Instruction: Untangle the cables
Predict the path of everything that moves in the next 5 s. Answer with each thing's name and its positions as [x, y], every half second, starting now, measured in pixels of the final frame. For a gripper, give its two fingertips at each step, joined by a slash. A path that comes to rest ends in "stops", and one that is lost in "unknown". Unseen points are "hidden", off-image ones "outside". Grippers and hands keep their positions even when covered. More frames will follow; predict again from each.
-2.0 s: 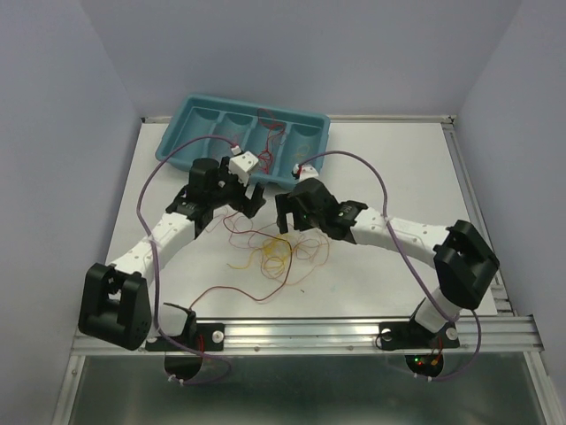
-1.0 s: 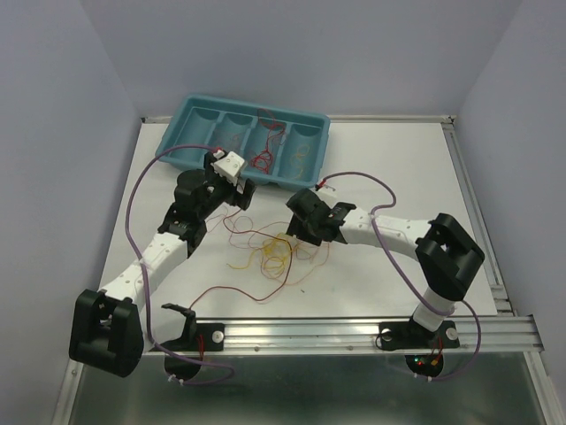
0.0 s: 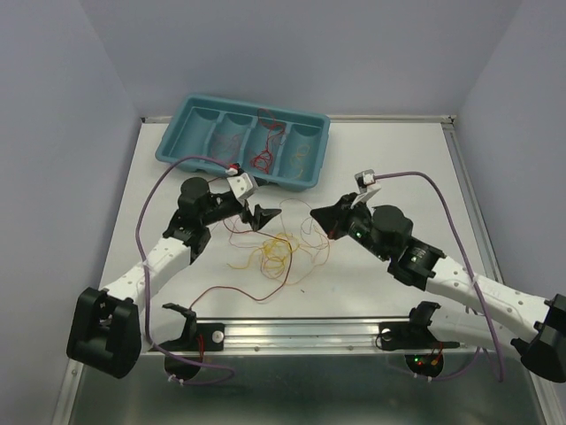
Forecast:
thin pink cable: [302, 226] [302, 226] [301, 225] [298, 224] [262, 191] [236, 156] [228, 143] [229, 147] [226, 146] [217, 136] [208, 129]
robot's left gripper: [268, 182]/[281, 209] [289, 193]/[297, 222] [304, 206]/[308, 237] [305, 222]/[305, 222] [265, 158]/[265, 158] [222, 76]/[222, 76] [227, 101]/[227, 101] [227, 125]/[227, 125] [221, 127]/[221, 127] [191, 87]/[191, 87] [175, 63]/[175, 63]
robot's right gripper: [311, 210]/[311, 210] [306, 210]/[306, 210] [304, 211]/[304, 211] [307, 214]/[308, 213] [316, 210]/[337, 201] [319, 207]/[340, 199] stops

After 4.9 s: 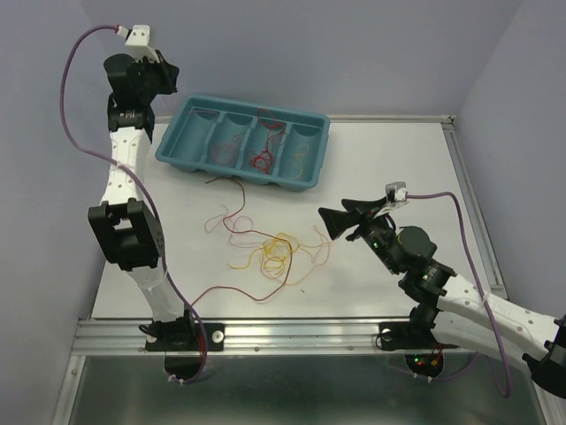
thin pink cable: [209, 129] [209, 130] [215, 136] [221, 141] [224, 147] [226, 150] stops
robot's left gripper: [178, 68]/[178, 68] [178, 63]/[178, 63] [189, 73]/[189, 73] [207, 97]/[207, 97] [229, 116]/[229, 116] [234, 141]/[234, 141] [224, 128]/[233, 133] [213, 129]/[235, 141] [203, 160]/[224, 181] [226, 215]/[232, 243] [248, 229]/[249, 254]
robot's right gripper: [320, 207]/[341, 199] [320, 207]/[341, 199] [320, 207]/[341, 199] [320, 206]/[341, 199] [320, 206]/[341, 199] [320, 207]/[341, 199] [318, 207]/[340, 200] [316, 208]/[338, 201] [277, 229]/[299, 219] [266, 245]/[285, 233] [273, 239]/[290, 230]

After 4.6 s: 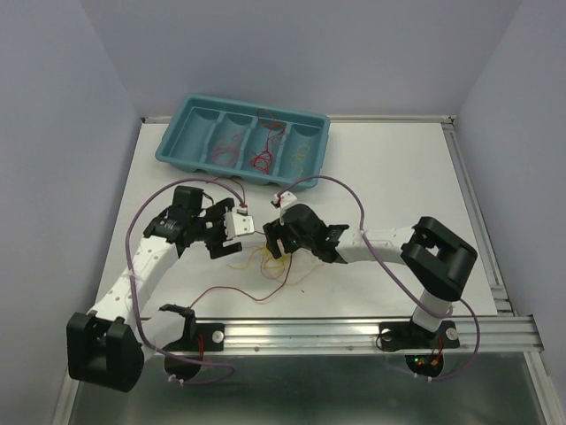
thin pink cable: [241, 236] [243, 237] [245, 236] [241, 219] [202, 153] [184, 103] [196, 97] [213, 117] [213, 109] [212, 93] [219, 104]
robot's left gripper: [232, 219]/[236, 247] [249, 230]/[251, 255] [251, 241]/[251, 241] [248, 205]/[248, 205] [184, 96]/[184, 96] [143, 4]/[143, 4] [171, 24]/[171, 24] [200, 59]/[200, 59] [199, 50]/[199, 50] [191, 17]/[191, 17] [197, 24]/[197, 24]
robot's right gripper: [267, 245]/[287, 233] [274, 238]/[291, 230] [276, 236]/[291, 230] [278, 233]/[293, 227] [277, 229]/[292, 224] [277, 227]/[293, 221] [281, 226]/[297, 221] [284, 222]/[301, 218] stops

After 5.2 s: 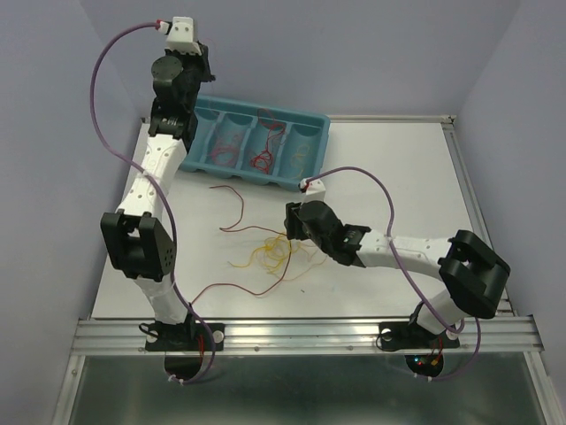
thin pink cable: [222, 115] [225, 129] [226, 142] [225, 145] hidden hidden hidden hidden [225, 150] stops
thin orange cable: [296, 258] [296, 258] [296, 258] [296, 258] [296, 258] [296, 258] [296, 257] [295, 251] stops
yellow cable: [271, 251] [271, 251] [271, 251] [271, 251] [270, 252] [270, 252] [270, 251] [271, 245] [271, 239] [275, 237] [277, 241]
robot's left gripper: [205, 47]/[205, 47] [213, 71]/[213, 71] [201, 116]/[201, 116] [223, 140]/[223, 140] [220, 157]/[227, 159] [210, 136]/[233, 144] [232, 168]/[251, 185] [245, 188]/[260, 206] [251, 194]/[265, 213] [263, 208]/[272, 229] [252, 198]/[264, 218]
robot's right gripper: [285, 221]/[301, 217] [285, 221]/[301, 217] [285, 221]/[301, 217] [285, 221]/[301, 217] [285, 220]/[302, 216] [281, 234]/[299, 228] [278, 238]/[294, 232] [285, 240]/[291, 238] [290, 227]/[290, 227] [290, 221]/[290, 221] [282, 233]/[304, 228]

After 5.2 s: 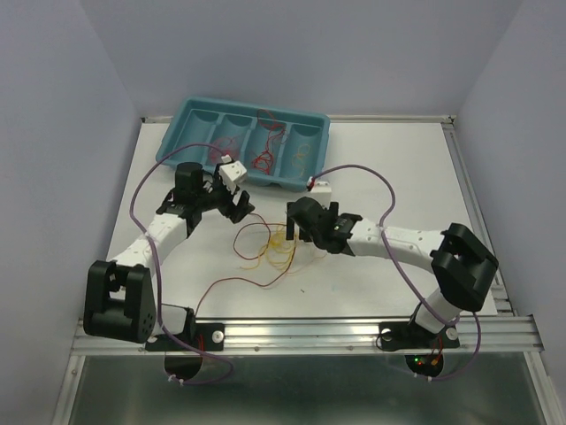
thin orange cable: [298, 251] [298, 251] [297, 249] [294, 238] [290, 159] [299, 120] [305, 129] [296, 137] hidden hidden [302, 154]
robot's left gripper: [241, 189]/[255, 208] [238, 180]/[253, 199] [237, 179]/[253, 199] [236, 179]/[252, 198] [236, 179]/[252, 198] [234, 178]/[251, 197] [231, 179]/[248, 195] [230, 179]/[248, 195] [230, 179]/[248, 195] [230, 179]/[248, 196] [233, 182]/[250, 199]
robot's right gripper: [292, 227]/[321, 227] [313, 236]/[340, 249] [319, 245]/[327, 249] [323, 224]/[323, 224] [312, 142]/[312, 142] [315, 99]/[315, 99] [307, 120]/[307, 120] [308, 138]/[308, 138] [303, 165]/[303, 165] [304, 151]/[313, 152] [303, 159]/[324, 159]

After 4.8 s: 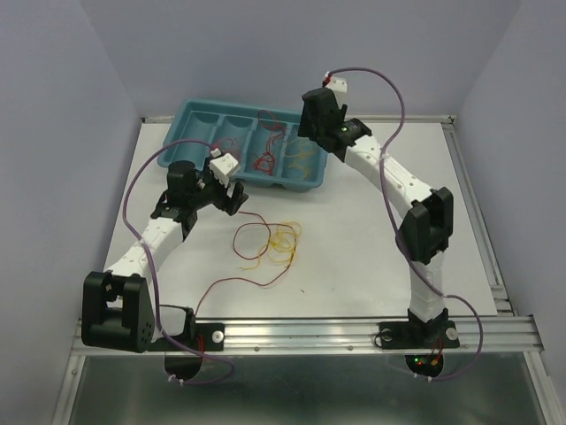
yellow cable: [279, 242] [279, 242] [279, 243] [275, 244] [264, 234] [273, 232] [273, 232] [306, 204] [340, 176] [373, 148] [291, 146]
long dark red cable: [251, 258] [251, 258] [251, 258] [250, 259] [238, 264] [248, 263] [248, 263] [261, 257] [274, 252] [286, 246] [287, 245]
robot's left gripper: [231, 179]/[248, 196] [234, 185]/[250, 202] [235, 187]/[251, 203] [235, 188]/[251, 203] [237, 189]/[252, 205] [228, 186]/[238, 208] [245, 212]/[245, 238] [261, 218]/[263, 231] [260, 221]/[260, 221] [256, 216]/[256, 216] [257, 211]/[257, 211]
robot's right gripper: [308, 127]/[328, 131] [286, 223]/[305, 217] [266, 244]/[289, 233] [274, 247]/[274, 247] [271, 227]/[271, 227] [283, 225]/[283, 225] [283, 224]/[283, 224] [283, 224]/[283, 224] [289, 220]/[289, 220] [378, 137]/[378, 137] [300, 137]/[300, 137]

